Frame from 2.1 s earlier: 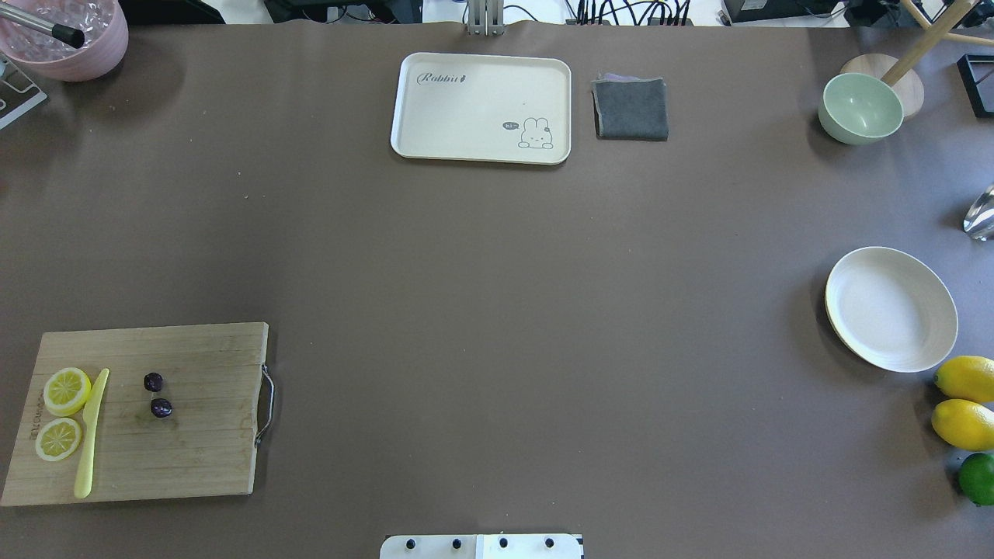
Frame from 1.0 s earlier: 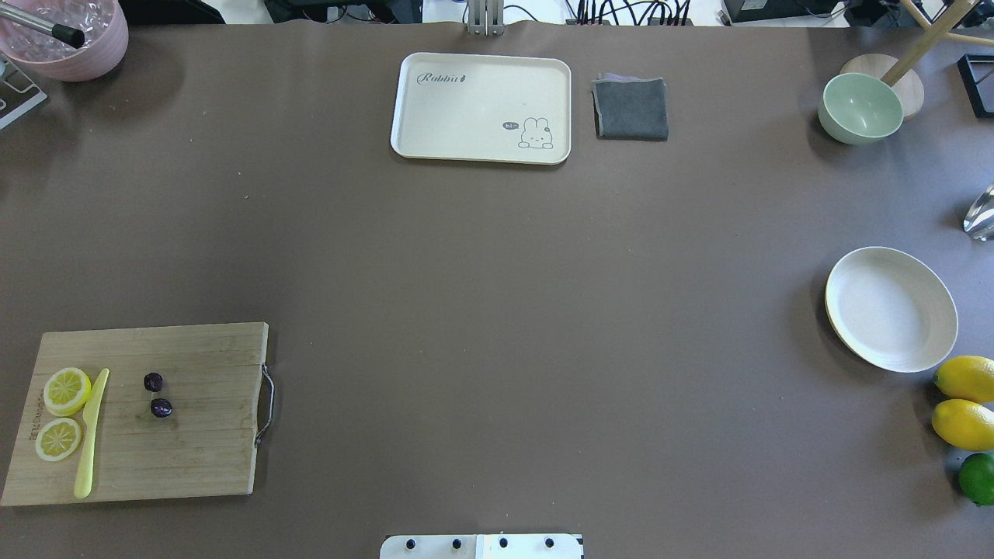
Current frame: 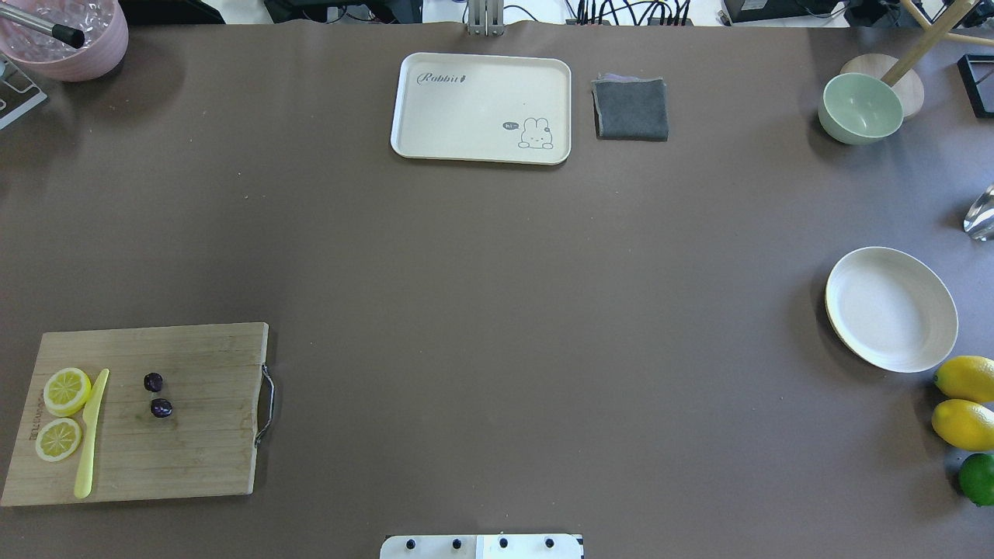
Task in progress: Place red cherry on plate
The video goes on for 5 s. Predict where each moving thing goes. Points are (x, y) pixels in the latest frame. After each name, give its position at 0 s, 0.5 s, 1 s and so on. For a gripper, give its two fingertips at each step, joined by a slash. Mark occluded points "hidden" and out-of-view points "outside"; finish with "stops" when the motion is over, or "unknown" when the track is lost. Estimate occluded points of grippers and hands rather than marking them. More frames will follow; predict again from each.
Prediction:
round white plate: (892, 309) (892, 309) (892, 309) (892, 309) (878, 299) (846, 274) (780, 241) (644, 236) (508, 268) (456, 303) (447, 315)
robot's right gripper: outside (963, 233)/outside (935, 278)/(975, 277) (931, 296)/(964, 295) (932, 300)/(942, 300) (905, 275)/(908, 275) (838, 236)/(840, 237) (704, 237)/(706, 238) (562, 275)/(565, 276) (507, 319)/(510, 320) (497, 305)/(525, 313)

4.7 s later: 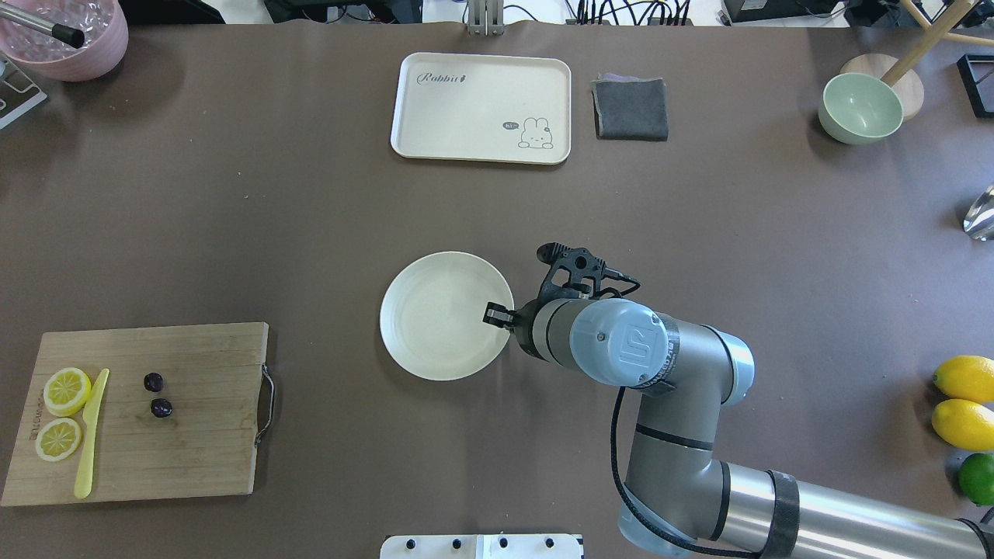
pair of dark red cherries: (157, 394) (157, 394) (157, 394) (157, 394) (157, 394) (157, 394) (156, 395) (156, 396) (169, 389) (253, 356) (369, 315)
robot's left gripper: outside outside outside/(2, 207) (36, 312)/(85, 316) (100, 361)/(150, 365) (132, 382)/(167, 387) (147, 384)/(167, 388) (152, 384)/(167, 386) (169, 375)/(175, 376) (246, 344)/(252, 345) (374, 300)/(380, 300)
robot's right gripper: (505, 320)/(509, 321) (503, 281)/(550, 293) (619, 193)/(681, 202) (808, 160)/(870, 158) (947, 176)/outside (976, 190)/outside (983, 192)/outside (984, 193)/outside (992, 199)/outside outside outside

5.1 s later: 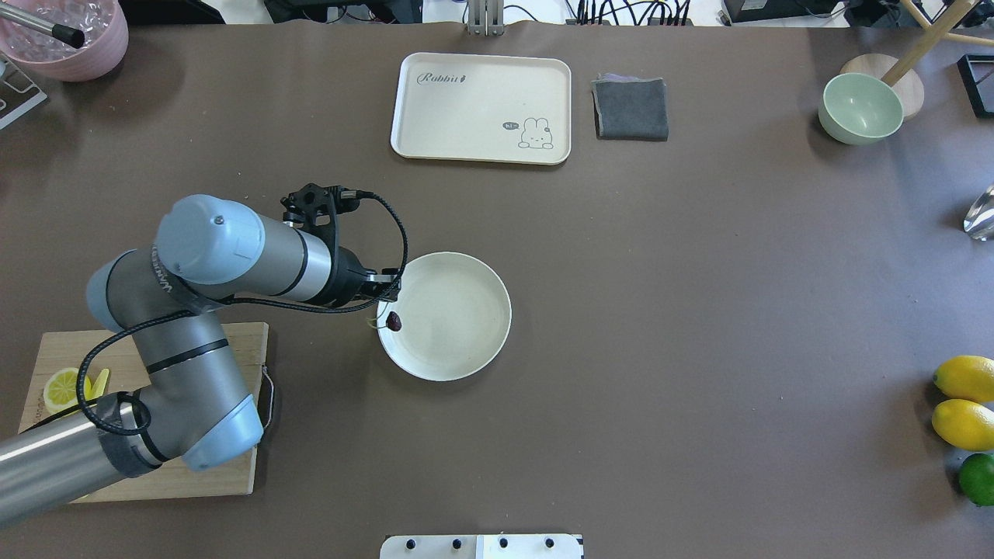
pair of dark red cherries: (393, 306) (406, 308) (419, 310) (429, 312) stops
robot's left gripper: (389, 296)/(395, 296) (413, 295)/(441, 293) (378, 276)/(435, 270) (210, 174)/(277, 181) outside/(33, 114) outside outside outside outside outside outside

